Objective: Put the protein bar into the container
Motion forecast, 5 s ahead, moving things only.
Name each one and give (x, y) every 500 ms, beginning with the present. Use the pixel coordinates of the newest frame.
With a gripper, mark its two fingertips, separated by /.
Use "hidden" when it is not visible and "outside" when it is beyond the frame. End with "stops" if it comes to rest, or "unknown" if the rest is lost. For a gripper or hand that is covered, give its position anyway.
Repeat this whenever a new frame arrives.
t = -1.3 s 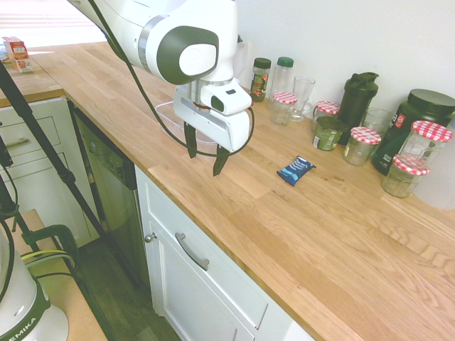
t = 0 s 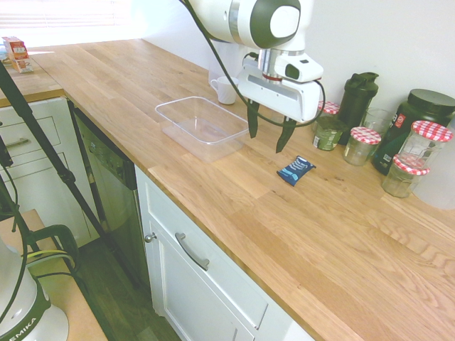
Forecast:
blue protein bar: (296, 170) (296, 170) (296, 170) (296, 170) (296, 170) (296, 171) (297, 172) (299, 173) (302, 166) (293, 150) (267, 132)
gripper: (279, 150)/(255, 136) (291, 162)/(269, 149) (299, 170)/(276, 156) (300, 178)/(277, 163) (305, 180)/(282, 165) (309, 180)/(286, 166) (304, 178)/(290, 169) (301, 176)/(292, 170) (308, 174)/(298, 168) (300, 154)/(289, 148) (271, 138)/(261, 133)

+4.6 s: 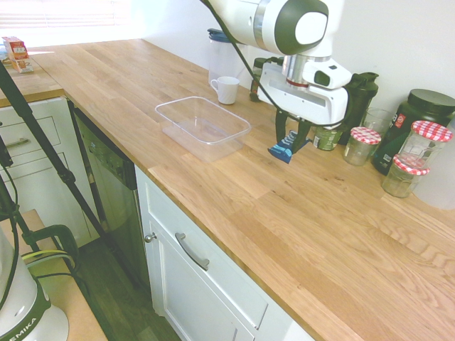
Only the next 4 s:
blue protein bar: (289, 146) (262, 128) (233, 111) (217, 107) (212, 116) (212, 120) (210, 124) (211, 128) (212, 130)
gripper: (293, 151)/(283, 145) (268, 134)/(258, 130) (240, 114)/(231, 111) (219, 107)/(210, 105) (215, 118)/(207, 115) (215, 122)/(207, 120) (214, 126)/(206, 124) (215, 131)/(207, 129) (216, 132)/(208, 129)

